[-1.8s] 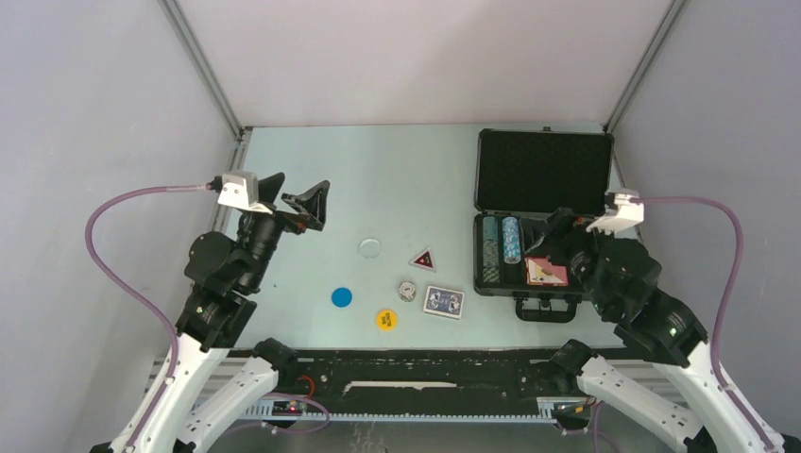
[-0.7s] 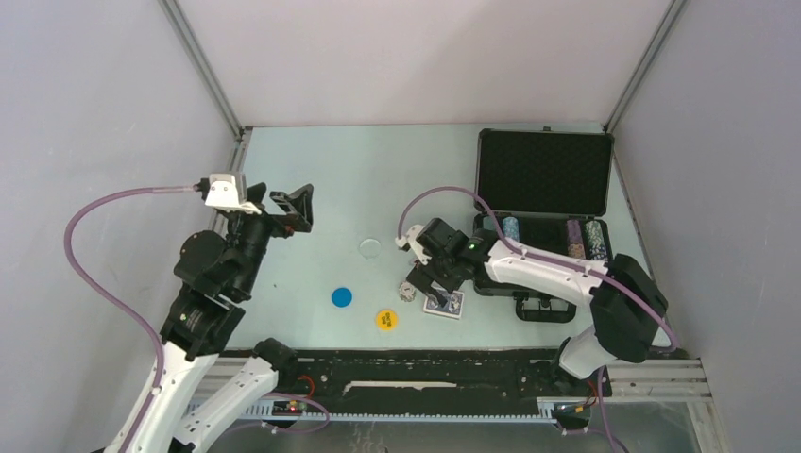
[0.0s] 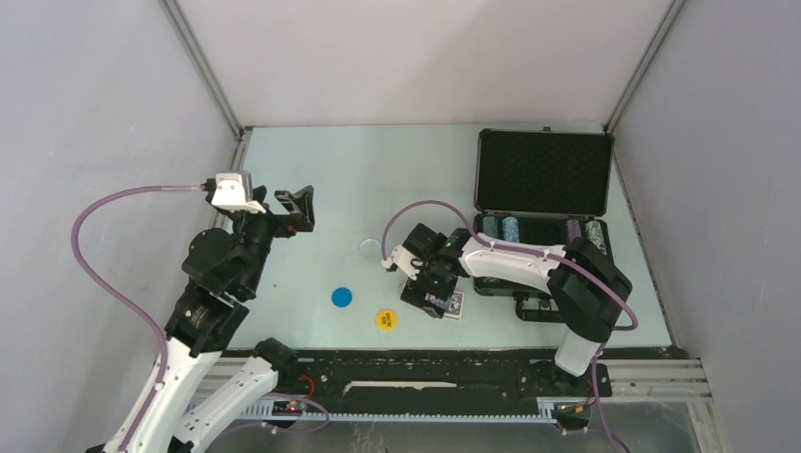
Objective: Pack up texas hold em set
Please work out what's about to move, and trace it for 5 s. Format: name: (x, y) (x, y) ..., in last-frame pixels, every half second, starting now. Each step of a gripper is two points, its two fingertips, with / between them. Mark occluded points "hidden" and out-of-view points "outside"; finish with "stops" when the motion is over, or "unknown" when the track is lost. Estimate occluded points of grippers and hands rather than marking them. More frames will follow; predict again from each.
blue card deck: (443, 302) (443, 302) (443, 303) (442, 303) (442, 304) (451, 274) (489, 243) (528, 233) (540, 228) stops
robot's right gripper: (433, 313)/(444, 284) (436, 313)/(447, 285) (434, 314)/(442, 290) (434, 314)/(444, 288) (437, 316)/(447, 291) (439, 298)/(451, 274) (481, 219)/(509, 221) (536, 220)/(544, 246) (550, 220)/(550, 245) (549, 213)/(548, 237) (545, 214)/(545, 237)

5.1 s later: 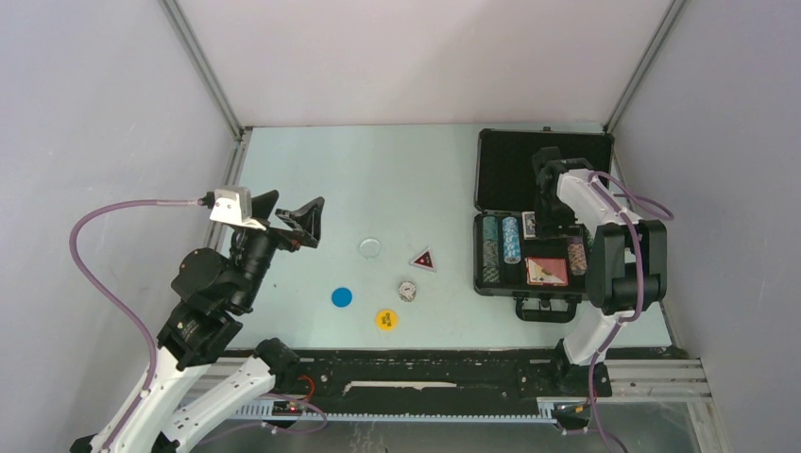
robot's left gripper: (280, 190)/(322, 196) (279, 190)/(321, 196) (278, 190)/(321, 196) (278, 190)/(321, 196) (278, 190)/(321, 196) (279, 190)/(322, 196) (280, 190)/(322, 196) (280, 190)/(322, 196) (283, 190)/(325, 198) (286, 190)/(328, 198) (308, 177)/(349, 185)
robot's right gripper: (545, 215)/(545, 238) (545, 219)/(545, 242) (546, 220)/(547, 243) (546, 221)/(546, 244) (541, 214)/(547, 245) (524, 183)/(536, 212) (529, 189)/(540, 217) (529, 193)/(549, 219) (511, 205)/(537, 223) (522, 214)/(542, 234) (512, 212)/(539, 226)

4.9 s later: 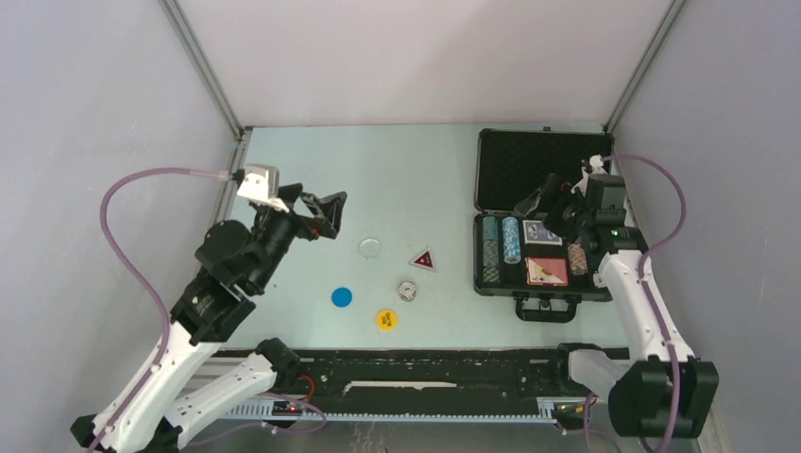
robot's left gripper: (304, 184)/(345, 192) (314, 148)/(355, 153) (313, 155)/(352, 163) (312, 155)/(351, 164) (316, 156)/(355, 165) stops
robot's right gripper: (517, 208)/(542, 223) (449, 251)/(482, 252) (410, 256)/(443, 253) (403, 257)/(434, 252) (406, 263)/(436, 257) (407, 263)/(432, 258) (406, 263)/(432, 258) (407, 261)/(433, 256) (408, 259)/(430, 255) (409, 258)/(431, 254) (412, 248)/(434, 245)

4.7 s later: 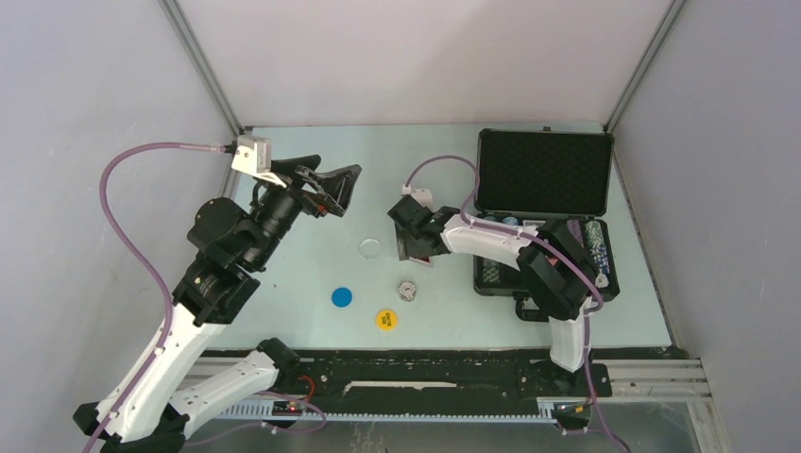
triangular all-in button: (422, 257) (411, 263) (401, 269) (398, 270) (398, 270) (398, 270) (398, 270) (398, 270) (398, 271) (409, 256) (444, 232)
robot's right gripper: (409, 252)/(431, 249) (421, 235)/(443, 233) (457, 218)/(485, 218) (393, 252)/(424, 245) (385, 266)/(416, 258) (388, 272)/(417, 264) (390, 271)/(416, 265) (390, 272)/(416, 266) (392, 271)/(415, 267) (398, 256)/(420, 254) (430, 225)/(454, 226)

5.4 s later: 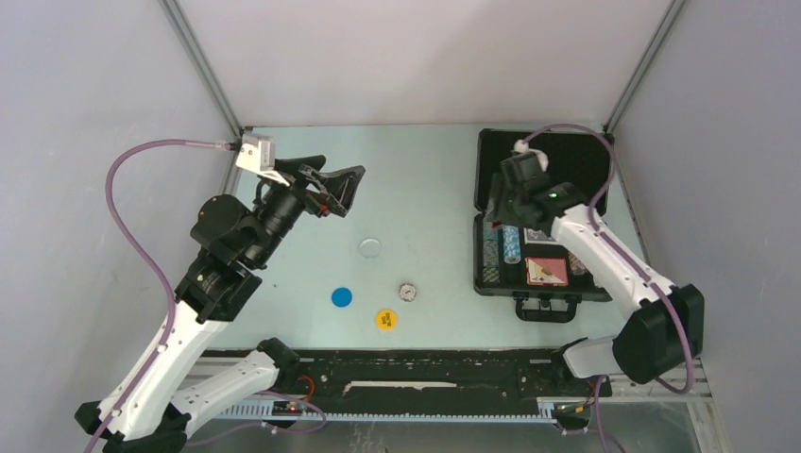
triangular all-in button: (499, 222) (530, 223) (543, 225) (547, 227) (549, 228) (551, 229) (552, 230) (552, 229) hidden hidden (552, 229)
robot's left gripper: (324, 157)/(360, 166) (326, 156)/(362, 165) (327, 156)/(363, 165) (330, 156)/(366, 165) (330, 156)/(366, 165) (329, 156)/(365, 165) (327, 156)/(363, 166) (327, 156)/(363, 166) (327, 156)/(363, 166) (303, 153)/(340, 158) (286, 152)/(324, 152)
robot's right gripper: (491, 216)/(516, 220) (526, 218)/(549, 224) (535, 223)/(558, 230) (540, 228)/(562, 237) (548, 223)/(567, 237) (550, 224)/(559, 246) (555, 227)/(557, 249) (553, 219)/(554, 246) (540, 197)/(553, 229) (408, 228)/(438, 221) (349, 252)/(374, 234)

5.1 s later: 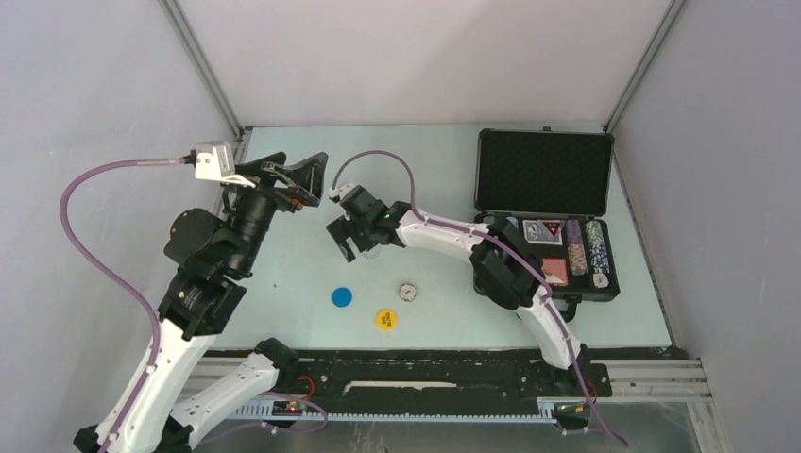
clear round dealer button: (369, 248) (369, 248) (369, 248) (390, 240) (423, 229) (455, 217) (497, 224) (531, 231) stops
robot's left gripper: (286, 152)/(324, 152) (291, 152)/(329, 152) (293, 152)/(331, 153) stops
robot's right gripper: (348, 252)/(373, 234) (357, 257)/(382, 240) (359, 251)/(381, 238) (360, 252)/(379, 240) (376, 254)/(393, 245) (430, 211)/(451, 207) (522, 224)/(543, 229) (525, 231)/(546, 236) (523, 226)/(545, 231) (513, 221)/(543, 225) (494, 222)/(528, 225)

